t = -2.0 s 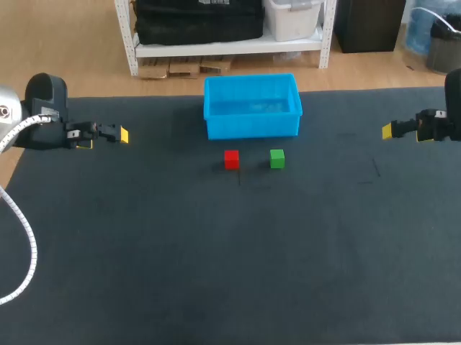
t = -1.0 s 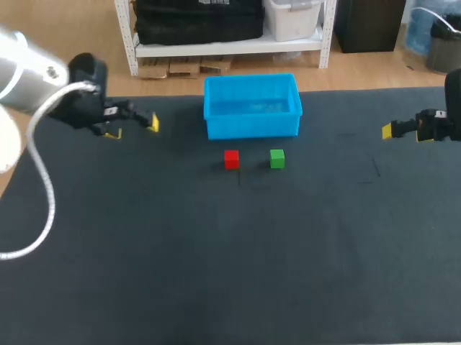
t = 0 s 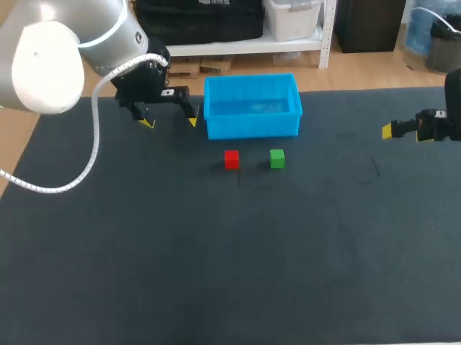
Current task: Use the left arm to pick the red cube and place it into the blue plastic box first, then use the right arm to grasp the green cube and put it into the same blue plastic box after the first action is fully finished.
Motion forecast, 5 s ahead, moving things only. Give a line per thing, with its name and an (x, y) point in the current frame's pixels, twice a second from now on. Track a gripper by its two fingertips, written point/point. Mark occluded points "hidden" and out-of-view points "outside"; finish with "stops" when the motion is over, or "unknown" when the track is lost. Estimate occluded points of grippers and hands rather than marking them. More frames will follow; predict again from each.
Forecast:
robot's left gripper: (152, 124)/(191, 123) (152, 125)/(191, 124) (168, 126)/(208, 124) (195, 133)/(235, 132) (201, 137)/(240, 136) (205, 144)/(243, 143) (205, 155)/(242, 153) (206, 161)/(243, 158) (210, 162)/(246, 160) (219, 161)/(237, 161) (225, 159)/(238, 159)

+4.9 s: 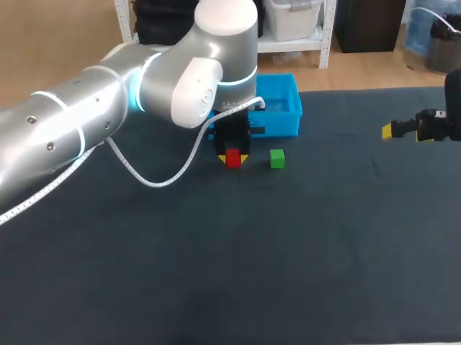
red cube: (233, 158) (230, 139) (219, 122) (207, 116) (204, 117) (210, 103) (220, 89) (229, 89) (233, 95) (233, 101) (233, 103)
robot's left gripper: (224, 160)/(237, 160) (224, 141)/(237, 142) (212, 120)/(226, 121) (202, 117)/(216, 119) (200, 117)/(213, 119) (202, 103)/(214, 106) (216, 89)/(227, 91) (227, 89)/(237, 91) (230, 96)/(241, 98) (230, 101)/(240, 102) (230, 103)/(240, 104)

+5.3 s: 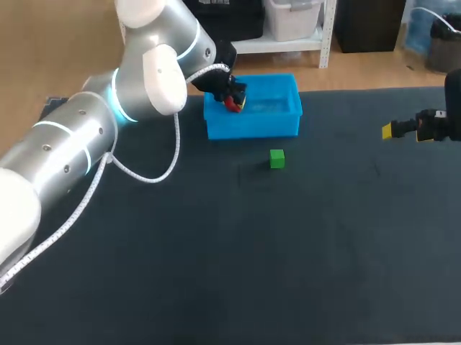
red cube: (233, 103) (241, 119) stops
robot's left gripper: (230, 104)/(240, 105) (224, 103)/(245, 107) (220, 91)/(249, 98) (209, 81)/(240, 89) (189, 90)/(223, 98) (166, 116)/(201, 127) (143, 137)/(178, 148) (134, 146)/(167, 160) (132, 148)/(162, 163) stops
robot's right gripper: (384, 136)/(416, 138) (384, 136)/(416, 138) (384, 136)/(416, 138) (384, 136)/(416, 138) (384, 136)/(416, 138) (384, 136)/(416, 138) (384, 136)/(416, 138) (384, 136)/(416, 138) (384, 136)/(416, 138) (384, 136)/(416, 138) (365, 131)/(400, 128)

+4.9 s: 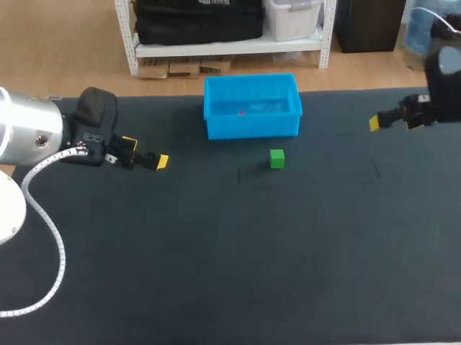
robot's right gripper: (373, 128)/(407, 126) (335, 149)/(372, 141) (323, 153)/(360, 145) (323, 155)/(360, 147) (288, 156)/(331, 151) (275, 148)/(316, 148) (264, 156)/(304, 156) (260, 160)/(298, 157) (259, 158)/(296, 154) (263, 159)/(299, 155) (275, 161)/(292, 160)

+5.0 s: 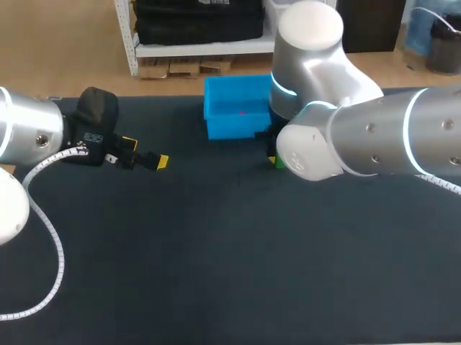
green cube: (282, 159) (282, 151) (280, 121) (292, 108) (292, 108) (280, 101) (272, 94) (265, 93) (264, 95) hidden hidden
robot's right gripper: (275, 161)/(292, 160) (275, 153)/(287, 152) (271, 122)/(284, 123) (281, 109)/(295, 110) (282, 108)/(296, 108) (271, 101)/(284, 102) (263, 94)/(276, 94) (256, 94)/(268, 94) (254, 98)/(266, 98) (253, 101)/(265, 101) (248, 99)/(273, 99)

